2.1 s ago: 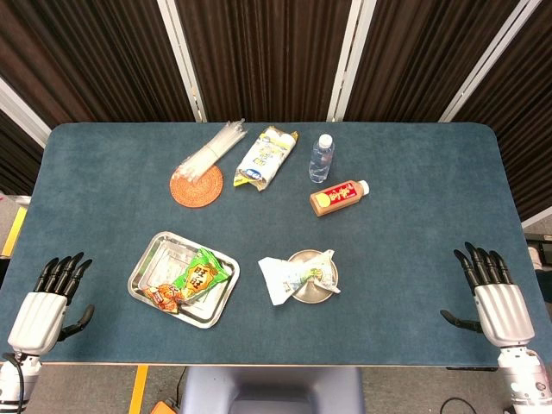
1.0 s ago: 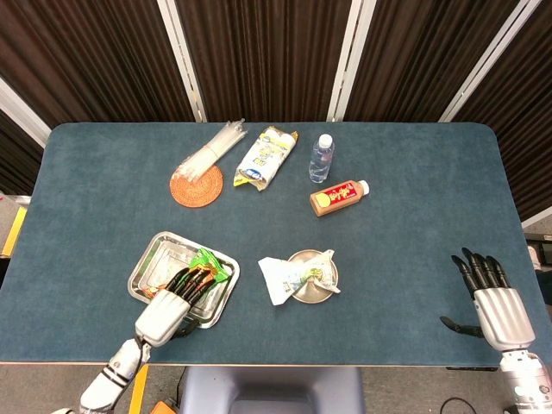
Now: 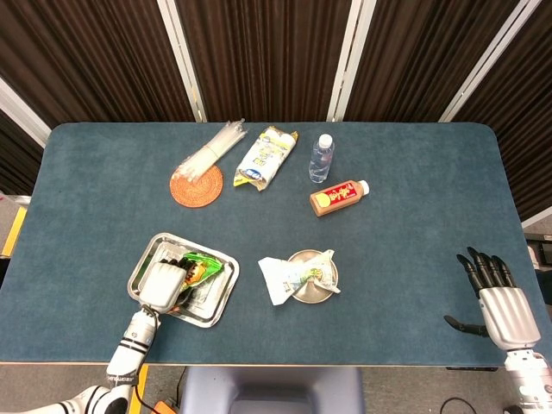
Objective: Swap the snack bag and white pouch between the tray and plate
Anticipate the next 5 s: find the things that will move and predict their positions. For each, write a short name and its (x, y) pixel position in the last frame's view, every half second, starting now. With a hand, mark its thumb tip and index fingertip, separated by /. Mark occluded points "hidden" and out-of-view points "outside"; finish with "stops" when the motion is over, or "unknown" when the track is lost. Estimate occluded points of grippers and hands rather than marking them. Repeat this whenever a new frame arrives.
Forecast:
green and orange snack bag: (186, 279) (206, 256) (242, 229) (260, 226) (263, 231) stops
white pouch with green print: (297, 276) (297, 276) (297, 276) (297, 276) (297, 276) (297, 276) (297, 277) (294, 284) (280, 301) (260, 326) (275, 335)
left robot hand: (191, 289)/(195, 266) (207, 262)/(212, 240) (241, 236)/(250, 214) (262, 229)/(277, 198) (215, 254)/(229, 215) (131, 292)/(137, 250) (113, 301)/(116, 258) (111, 298)/(114, 256) (109, 297)/(111, 253) (106, 296)/(107, 252) (102, 294)/(101, 250)
right robot hand: (445, 317)/(458, 255) (445, 317)/(457, 255) (445, 314)/(458, 253) (443, 314)/(454, 253) (408, 310)/(412, 250) (352, 302)/(346, 244) (316, 297)/(314, 257) (304, 292)/(306, 261) (289, 309)/(288, 281) (273, 324)/(264, 292) (291, 306)/(272, 258)

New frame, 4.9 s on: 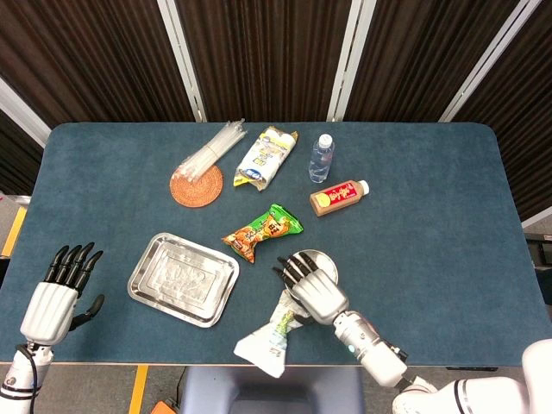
green and orange snack bag: (263, 231) (263, 231) (262, 232) (273, 238) (274, 232) (326, 250) (311, 270) stops
left robot hand: (103, 295)/(102, 251) (98, 290)/(97, 246) (93, 285)/(90, 241) (91, 284)/(88, 240) (93, 287)/(92, 243) (101, 292)/(102, 248) (105, 294)/(106, 251) (104, 296)/(105, 252) (150, 338)/(167, 298) (218, 366)/(250, 341) (256, 364)/(290, 346)
right robot hand: (295, 317)/(274, 268) (276, 265)/(260, 216) (254, 254)/(243, 216) (254, 249)/(250, 226) (267, 248)/(258, 219) (314, 264)/(304, 235) (301, 275)/(290, 248) (307, 291)/(285, 241) (374, 300)/(374, 240) (415, 309)/(425, 247) (428, 316)/(439, 253)

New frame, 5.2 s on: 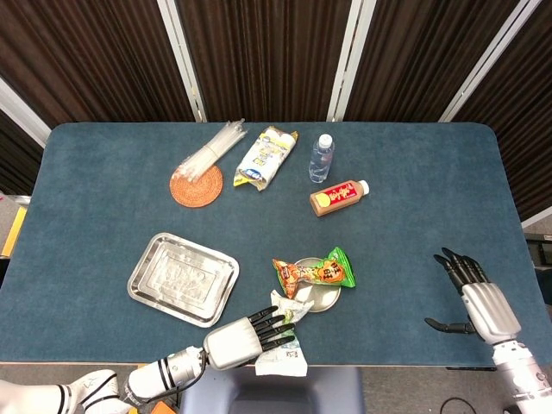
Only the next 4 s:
white pouch with green print: (284, 336) (288, 337) (288, 338) (281, 339) (270, 339) (251, 336) (225, 290) (206, 272) (184, 287)
left robot hand: (263, 355)/(294, 338) (274, 347)/(301, 333) (277, 343)/(302, 331) (273, 344)/(290, 334) (262, 344)/(280, 332) (246, 342)/(264, 324) (219, 298)/(236, 277) (203, 278)/(224, 248) (175, 292)/(199, 252)
right robot hand: (425, 319)/(435, 255) (422, 321)/(429, 257) (420, 320)/(427, 257) (419, 321)/(426, 258) (419, 322)/(425, 259) (417, 323)/(422, 260) (416, 321)/(422, 259) (415, 322)/(421, 260) (415, 327)/(419, 264)

